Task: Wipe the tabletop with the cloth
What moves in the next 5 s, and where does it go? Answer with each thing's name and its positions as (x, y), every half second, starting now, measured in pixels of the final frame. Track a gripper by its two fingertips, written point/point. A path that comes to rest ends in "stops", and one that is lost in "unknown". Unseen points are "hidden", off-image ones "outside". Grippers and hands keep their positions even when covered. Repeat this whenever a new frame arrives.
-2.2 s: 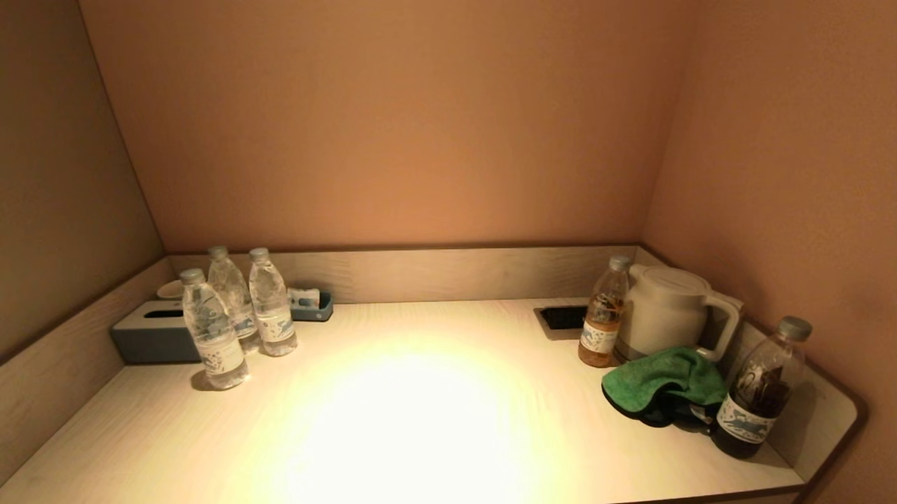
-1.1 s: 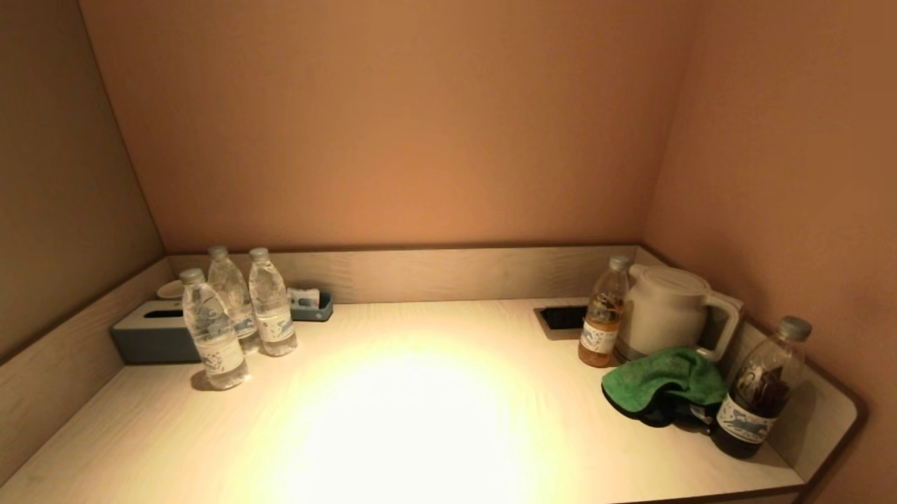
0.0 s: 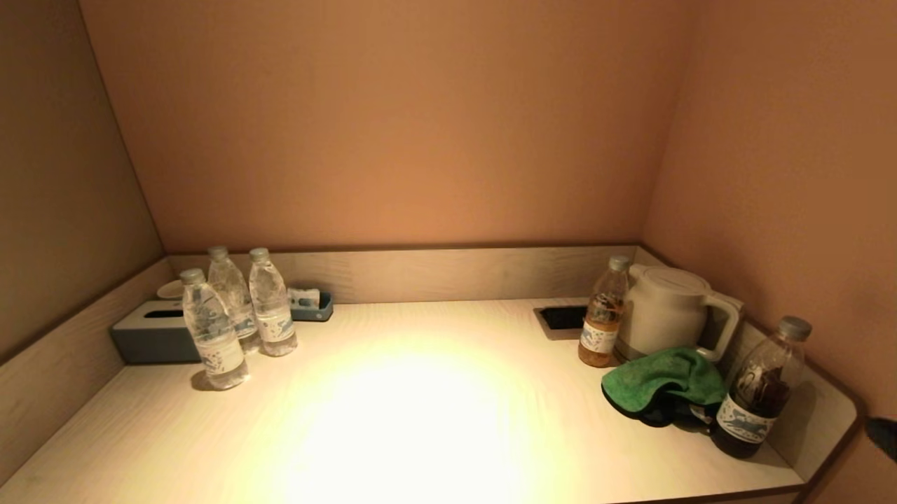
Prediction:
green cloth: (666, 388) (666, 388) (666, 388) (666, 388) (666, 388) (666, 388) (666, 388) (668, 388) (673, 389) (649, 379) (566, 351)
robot's right gripper: (855, 411)/(856, 411) (696, 310)/(697, 310) (630, 324)/(630, 324) (661, 350)/(661, 350) (658, 357)/(684, 353) (629, 353)/(678, 348) (608, 363)/(663, 360) (617, 373)/(675, 373) (643, 379)/(659, 380) (643, 357)/(649, 357) (571, 308)/(577, 307)

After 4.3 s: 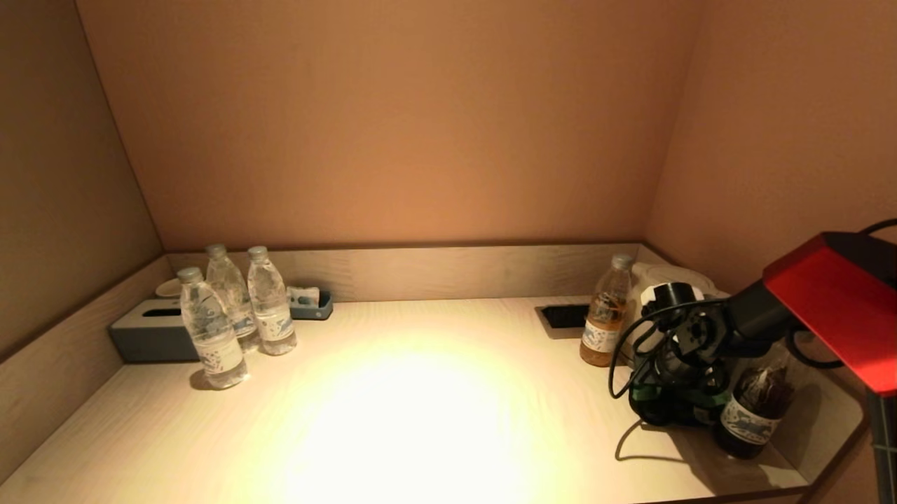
green cloth: (677, 388) (594, 360) (513, 339) (446, 363) (399, 383) (372, 396) (364, 401) (377, 406) (403, 406) (431, 398) (461, 383)
robot's right gripper: (647, 372)/(653, 372) (600, 317)/(606, 317) (504, 311)/(511, 310) (434, 337)/(441, 335) (369, 374)/(375, 371) (316, 362)/(323, 359) (322, 376)/(329, 373) (383, 398)/(389, 396) (412, 396)/(418, 394) (432, 376)/(438, 374) (472, 338)/(478, 337)

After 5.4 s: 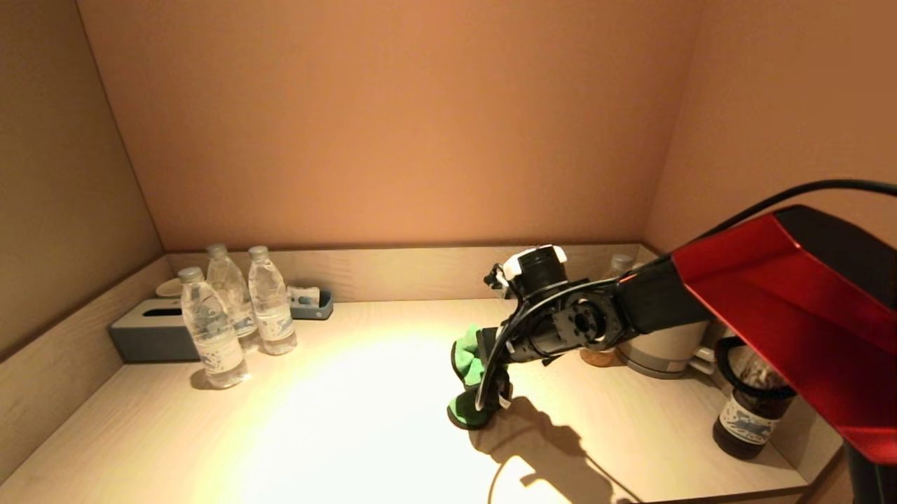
green cloth: (479, 377) (454, 402) (397, 421) (401, 418) (405, 416) (434, 399) (464, 389) (448, 424) (440, 447) (432, 420) (430, 423)
robot's right gripper: (469, 349)/(475, 349) (430, 389)/(435, 388) (372, 405)/(378, 404) (330, 443)/(337, 440) (367, 417)/(373, 415) (409, 378)/(415, 377) (455, 360)/(460, 359) (426, 406)/(432, 405) (407, 441)/(413, 438) (400, 400)/(406, 398) (398, 407)/(403, 404)

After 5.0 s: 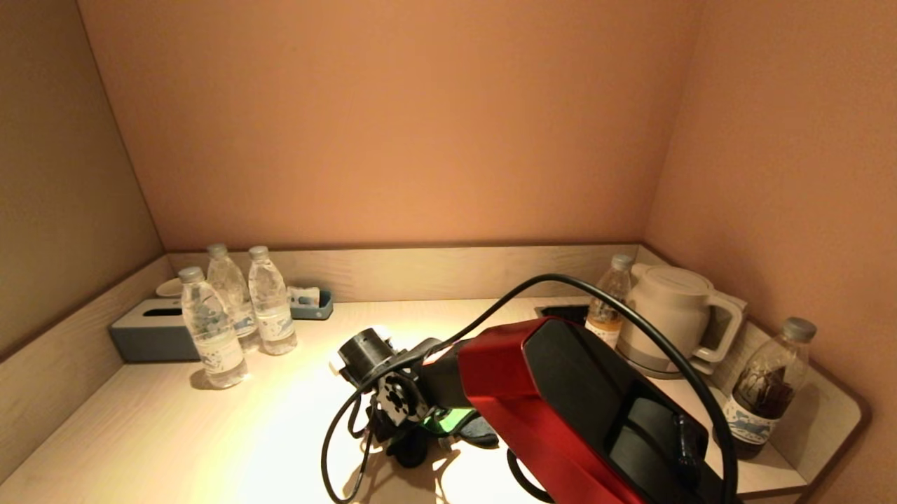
green cloth: (430, 423) (424, 414) (424, 419) (424, 425) (425, 431) (429, 413) (433, 395) (437, 409) (440, 423) (456, 404) (439, 398)
robot's right gripper: (398, 407)/(403, 404) (388, 399)/(394, 397) (361, 412)/(367, 409) (355, 446)/(361, 442) (401, 424)/(407, 422) (425, 383)/(431, 381) (404, 381)/(410, 379) (370, 414)/(376, 411) (390, 445)/(396, 442) (435, 389)/(441, 388) (411, 377)/(416, 376)

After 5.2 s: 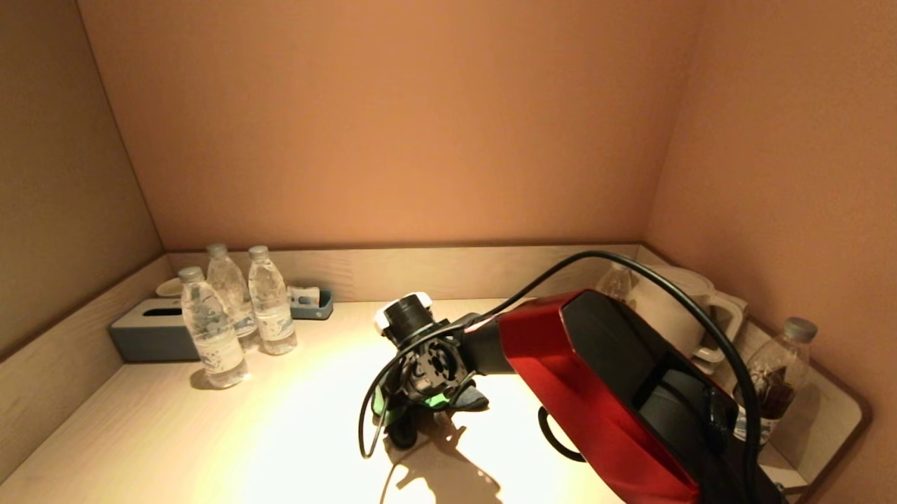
green cloth: (423, 402) (397, 448) (437, 442) (502, 394) (577, 351) (644, 341) (656, 357) (659, 374) (658, 385) (651, 391) (641, 399)
robot's right gripper: (390, 390)/(396, 388) (359, 438)/(365, 435) (426, 433)/(432, 430) (464, 384)/(470, 382) (556, 316)/(562, 316) (637, 305)/(644, 305) (648, 320)/(654, 320) (648, 339)/(655, 339) (643, 353)/(649, 354) (632, 355)/(650, 355) (615, 348)/(658, 349)

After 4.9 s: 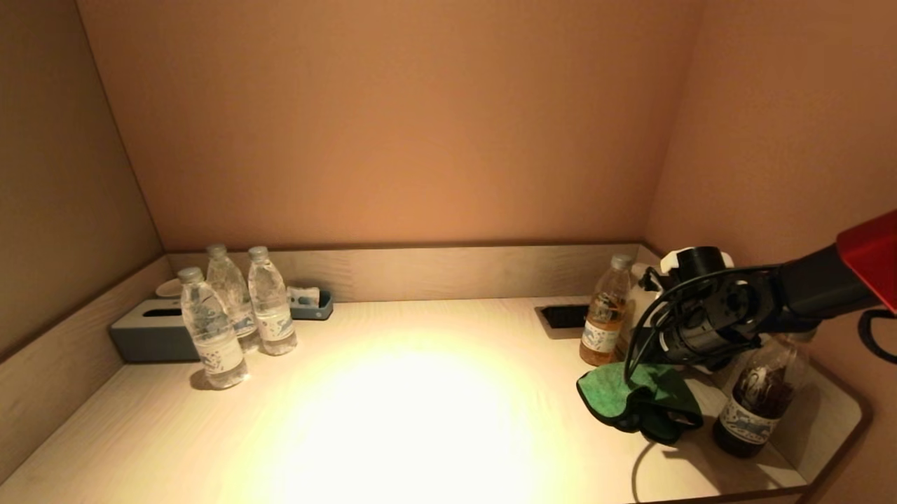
robot's right gripper: (618, 349)/(656, 349) (616, 340)/(670, 340) (636, 297)/(690, 294) (680, 277)/(680, 277) (718, 261)/(719, 261) (825, 250)/(826, 250) (876, 247)/(877, 247) outside outside outside outside

